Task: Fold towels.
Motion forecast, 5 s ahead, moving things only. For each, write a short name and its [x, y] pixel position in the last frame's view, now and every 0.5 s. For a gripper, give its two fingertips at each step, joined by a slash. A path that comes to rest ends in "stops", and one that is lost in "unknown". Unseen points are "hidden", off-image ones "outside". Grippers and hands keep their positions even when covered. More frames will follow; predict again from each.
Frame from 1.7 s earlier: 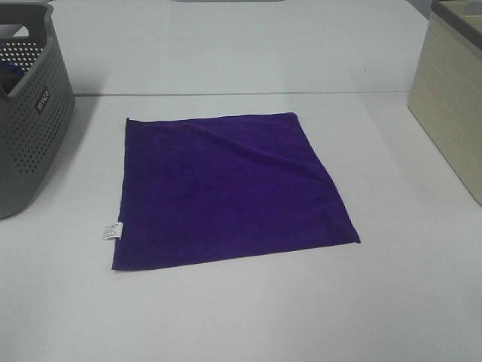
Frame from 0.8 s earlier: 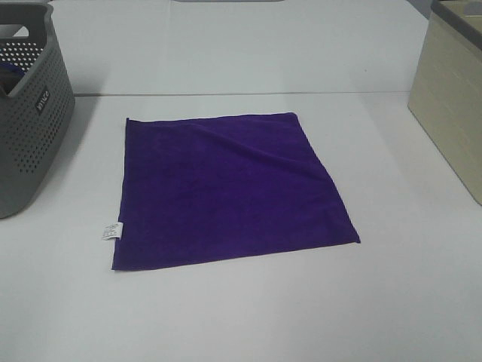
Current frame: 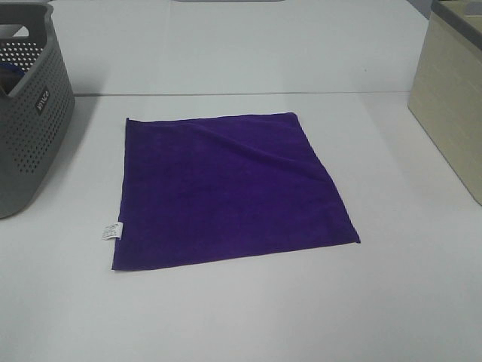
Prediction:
left gripper: outside outside outside outside outside outside outside [91, 196]/[22, 217] [116, 199]/[56, 225] [131, 206]/[79, 236] [134, 223]/[86, 253]
right gripper: outside outside outside outside outside outside [396, 158]/[444, 190] [365, 146]/[405, 179] [356, 157]/[395, 189] [347, 172]/[386, 203] [341, 189]/[378, 218]

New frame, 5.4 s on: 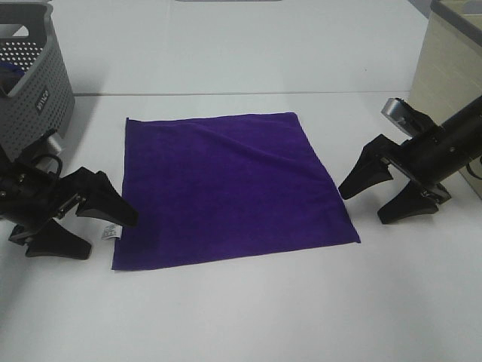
purple towel: [226, 192] [226, 192] [226, 191] [227, 190] [226, 192] [223, 186] [223, 168] [224, 155] stops
left gripper: [136, 219]/[89, 253] [136, 219]/[89, 253] [145, 228]/[111, 252] [159, 240]/[144, 250] [152, 249]/[146, 253] [134, 232]/[128, 236] [138, 179]/[132, 184] [158, 135]/[152, 139] [168, 132]/[162, 136] [180, 133]/[135, 133] [159, 142]/[112, 134]
right gripper: [341, 194]/[380, 218] [341, 193]/[380, 218] [330, 202]/[359, 220] [314, 215]/[327, 222] [310, 225]/[316, 227] [312, 211]/[318, 213] [308, 161]/[314, 163] [301, 119]/[307, 121] [295, 127]/[300, 128] [291, 132]/[327, 130] [313, 126]/[357, 120]

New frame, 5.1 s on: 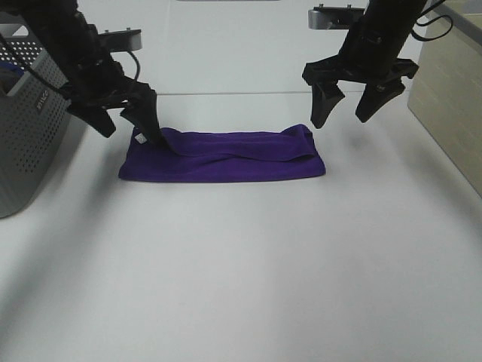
purple towel: [223, 157] [223, 157] [223, 157] [223, 157] [229, 157] [208, 161] [221, 161] [241, 158] [249, 156] stops
left gripper: [157, 143]/[109, 134] [137, 147]/[96, 153] [146, 146]/[107, 158] [164, 148]/[124, 157] [180, 154]/[164, 154] [153, 154]/[145, 156] [193, 147]/[186, 151] [260, 135]/[240, 139] [291, 122]/[256, 124] [286, 115]/[249, 115] outside
right gripper: [316, 125]/[361, 119] [323, 109]/[371, 104] [324, 106]/[372, 102] [323, 106]/[371, 102] [321, 104]/[370, 102] [320, 97]/[369, 95] [326, 69]/[378, 68] [331, 43]/[385, 44] [334, 26]/[389, 30] [336, 20]/[392, 23] outside

